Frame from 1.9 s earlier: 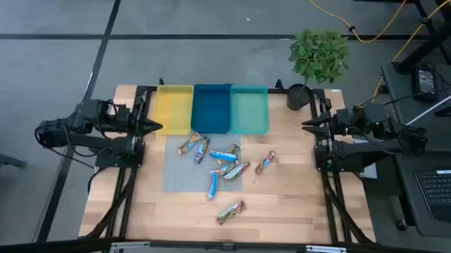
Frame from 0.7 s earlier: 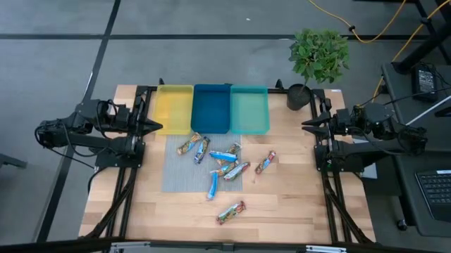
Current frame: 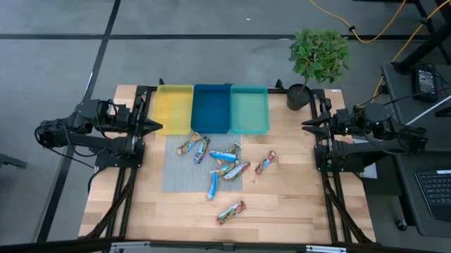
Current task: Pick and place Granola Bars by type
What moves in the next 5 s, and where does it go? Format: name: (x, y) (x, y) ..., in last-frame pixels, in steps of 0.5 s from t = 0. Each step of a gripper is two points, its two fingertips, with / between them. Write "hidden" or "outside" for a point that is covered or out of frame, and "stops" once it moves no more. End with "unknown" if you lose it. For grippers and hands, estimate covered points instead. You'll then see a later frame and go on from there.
robot's left gripper: (164, 126)/(164, 126) (164, 126)/(164, 126) (164, 126)/(164, 126) (164, 126)/(164, 126) (164, 126)/(164, 126) (164, 126)/(164, 126) (164, 126)/(164, 126) (163, 124)/(163, 124) (169, 128)/(169, 128) (180, 143)/(180, 144) (183, 145)/(183, 146)
robot's right gripper: (301, 128)/(301, 125) (301, 128)/(301, 125) (301, 128)/(301, 125) (301, 128)/(301, 125) (301, 128)/(301, 125) (301, 128)/(301, 125) (301, 128)/(301, 125) (301, 128)/(300, 124) (292, 130)/(292, 127) (259, 132)/(260, 129) (252, 141)/(252, 138)

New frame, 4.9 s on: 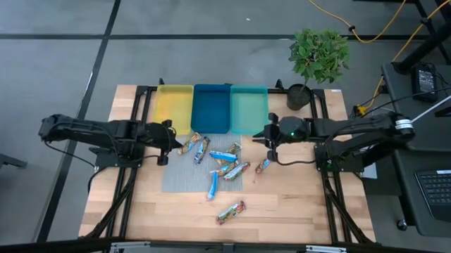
orange and blue granola bar: (189, 144) (189, 144) (189, 144) (190, 145) (192, 145) (193, 145) (189, 133) (185, 120) (179, 91) (177, 82) (176, 90)
robot's left gripper: (182, 146)/(182, 146) (185, 143)/(185, 148) (184, 141)/(184, 152) (182, 144)/(182, 154) (183, 149)/(183, 152) (184, 149)/(184, 150) (189, 146)/(189, 147) (180, 126)/(180, 127) (170, 95)/(171, 96) (169, 87)/(170, 88) (169, 96)/(170, 96)

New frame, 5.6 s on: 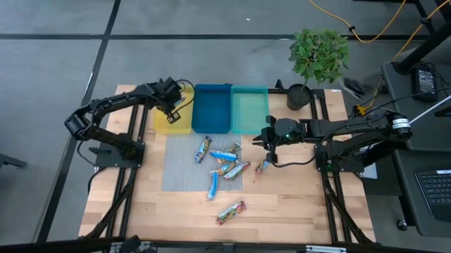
robot's left gripper: (170, 107)/(171, 108) (170, 107)/(172, 110) (171, 109)/(173, 113) (176, 117)/(178, 122) (186, 138)/(187, 143) (198, 145)/(198, 150) (197, 146)/(197, 150) (197, 151)/(197, 158) (201, 149)/(202, 161) (199, 149)/(201, 161) (200, 150)/(201, 158)
robot's right gripper: (253, 144)/(253, 141) (253, 144)/(253, 141) (253, 144)/(253, 141) (253, 144)/(253, 141) (245, 138)/(245, 135) (245, 144)/(245, 140) stops

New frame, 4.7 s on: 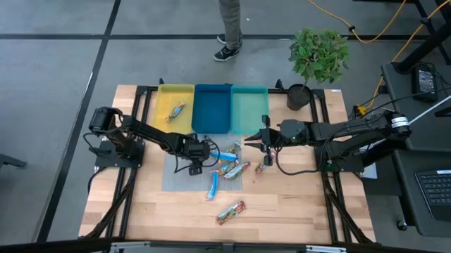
dark blue granola bar: (203, 149) (202, 147) (202, 148) (205, 150) (204, 141) (207, 125) (211, 108) (215, 92) (214, 98) hidden hidden
robot's left gripper: (200, 150)/(201, 161) (200, 151)/(201, 156) (200, 153)/(200, 155) (203, 155)/(203, 156) (201, 147)/(201, 148) (205, 113)/(206, 115) (205, 100)/(206, 101) (217, 95)/(217, 97) (215, 103)/(216, 104) (213, 108)/(214, 109) (209, 106)/(211, 110)

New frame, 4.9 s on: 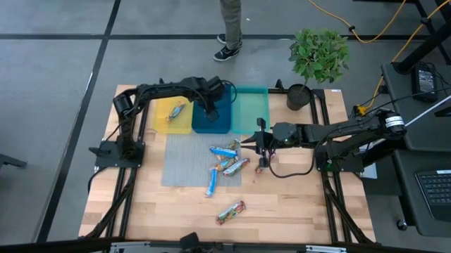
robot's left gripper: (209, 106)/(211, 110) (208, 110)/(210, 117) (199, 149)/(200, 157) (204, 160)/(205, 168) (207, 158)/(210, 165) (209, 172)/(210, 180) (214, 177)/(215, 185) (210, 178)/(210, 184) (205, 179)/(206, 185) (210, 179)/(209, 186) (207, 183)/(204, 190)

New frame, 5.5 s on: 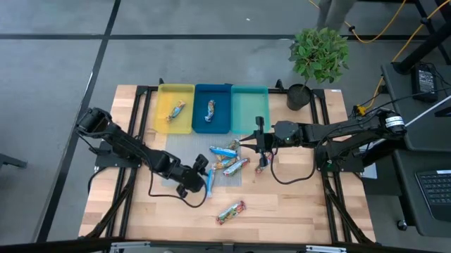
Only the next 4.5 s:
bright blue granola bar: (209, 183) (209, 183) (209, 183) (209, 183) hidden hidden (211, 184) (214, 160) (218, 123) (230, 109)
robot's left gripper: (209, 175)/(205, 182) (213, 174)/(206, 183) (215, 179)/(207, 186) (212, 181)/(205, 187) (208, 184)/(201, 189) (207, 184)/(201, 190) (212, 180)/(211, 181) (217, 160)/(217, 160) (219, 123)/(219, 124) (239, 108)/(239, 108)

